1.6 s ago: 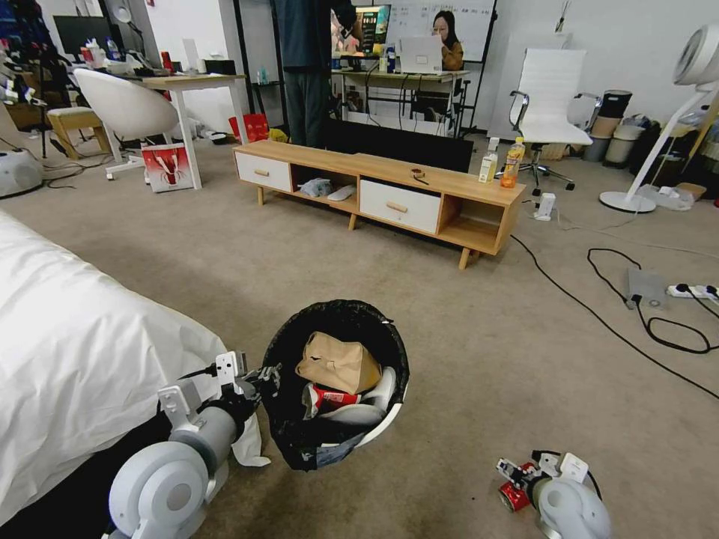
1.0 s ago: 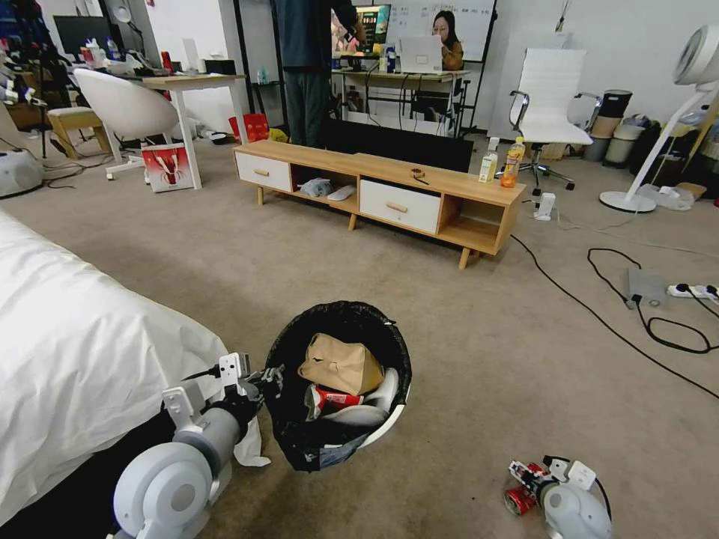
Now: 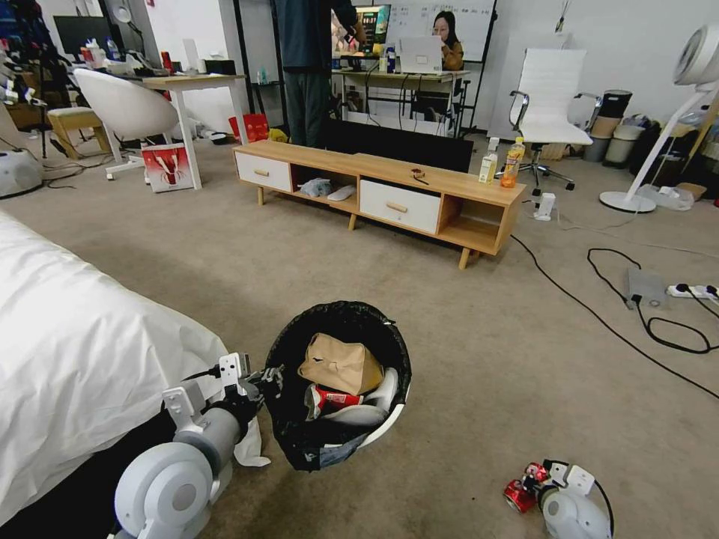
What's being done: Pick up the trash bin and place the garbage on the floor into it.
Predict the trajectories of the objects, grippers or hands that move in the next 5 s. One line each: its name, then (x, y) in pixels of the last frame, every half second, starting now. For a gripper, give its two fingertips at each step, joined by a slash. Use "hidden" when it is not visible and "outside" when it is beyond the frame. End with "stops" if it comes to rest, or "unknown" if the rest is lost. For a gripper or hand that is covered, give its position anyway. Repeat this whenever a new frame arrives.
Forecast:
trash bin with black liner: (338, 385) (339, 388) (342, 394) (352, 411) (377, 433) (405, 439) (410, 436) (410, 431) (406, 429) (392, 422) (377, 399)
red soda can: (527, 487) (548, 441) (556, 385) (506, 309) (437, 323) (410, 363) (403, 382) (399, 398) (376, 427) (365, 420) (349, 398)
robot's left gripper: (284, 361)/(285, 361) (284, 364)/(285, 364) (288, 369)/(289, 369) (299, 388)/(300, 388) (325, 402)/(326, 402) (356, 405)/(357, 405) (362, 399)/(363, 399) (359, 398)/(360, 398) (355, 396)/(356, 396) (341, 389)/(342, 389) (324, 366)/(325, 366)
robot's right gripper: (542, 490)/(526, 479) (543, 469)/(537, 466) (565, 365)/(558, 363) (493, 282)/(485, 284) (426, 303)/(420, 310) (400, 350)/(395, 357) (406, 358)/(398, 367) (423, 354)/(396, 379) (427, 389)/(388, 410) (437, 306)/(396, 340) (561, 275)/(500, 285)

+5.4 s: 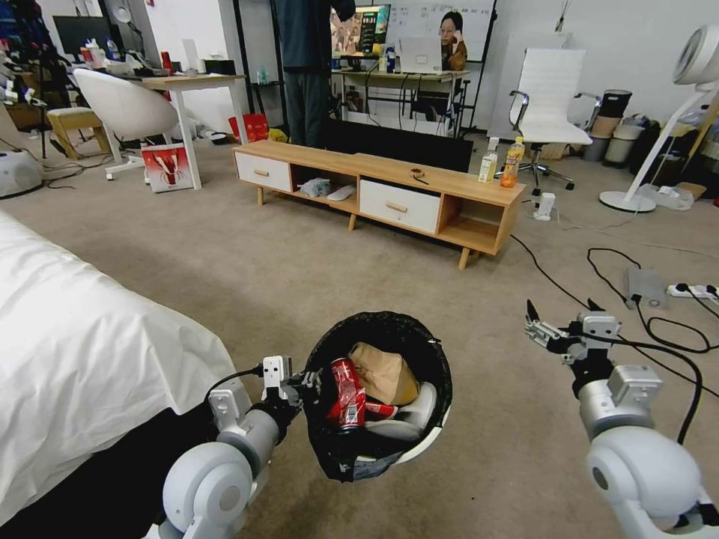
trash bin with black liner: (376, 395) (375, 393) (375, 391) (376, 391) (376, 392) (375, 390) (375, 390) (374, 389) (374, 389) (371, 385) (368, 380)
robot's right gripper: (591, 304)/(530, 304) (580, 320)/(521, 317) (577, 322)/(519, 319) (577, 321)/(519, 318) (577, 322)/(519, 319) (576, 322)/(518, 318) (576, 322)/(518, 319) (575, 323)/(517, 319) (576, 324)/(519, 319) (597, 320)/(537, 313) (623, 327)/(559, 319)

